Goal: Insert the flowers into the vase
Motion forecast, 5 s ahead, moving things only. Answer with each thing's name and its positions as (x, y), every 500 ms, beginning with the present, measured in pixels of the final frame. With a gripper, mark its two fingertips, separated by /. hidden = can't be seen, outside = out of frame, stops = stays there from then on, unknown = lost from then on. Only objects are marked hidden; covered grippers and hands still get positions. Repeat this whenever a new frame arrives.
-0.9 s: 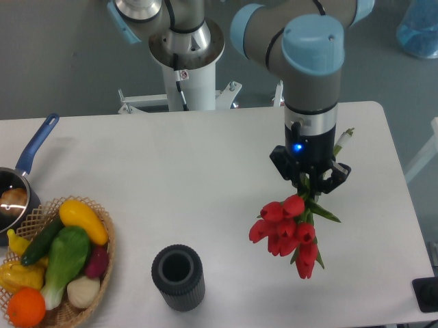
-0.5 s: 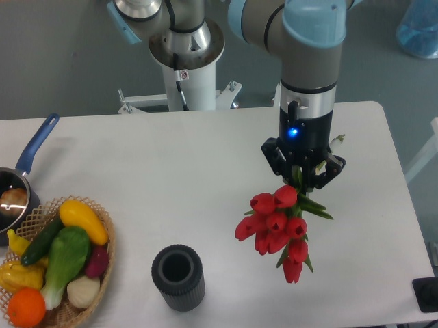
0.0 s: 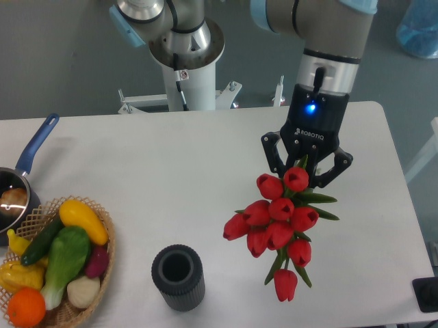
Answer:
red tulip bouquet: (281, 225) (245, 208) (212, 187) (195, 204) (179, 209) (180, 216) (178, 224) (175, 234) (171, 243) (169, 253) (168, 266)
gripper: (293, 203)/(293, 203) (252, 200)/(252, 200) (223, 192)/(223, 192) (209, 210)/(209, 210) (184, 216)/(184, 216) (181, 224)/(181, 224) (177, 232)/(177, 232) (178, 244)/(176, 242) (172, 250)/(170, 247) (172, 254)/(169, 248) (177, 274)/(169, 262)

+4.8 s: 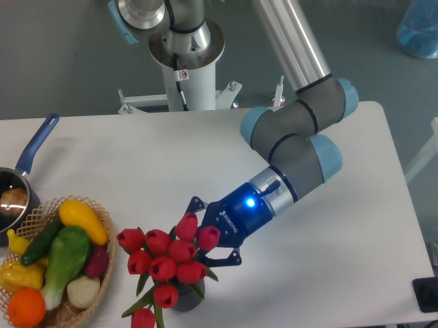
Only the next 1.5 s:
red tulip bouquet: (168, 265) (168, 269) (169, 272) (170, 275)
gripper: (175, 269)/(169, 260) (182, 279)/(169, 260) (205, 285)/(175, 243) (246, 278)/(209, 242)

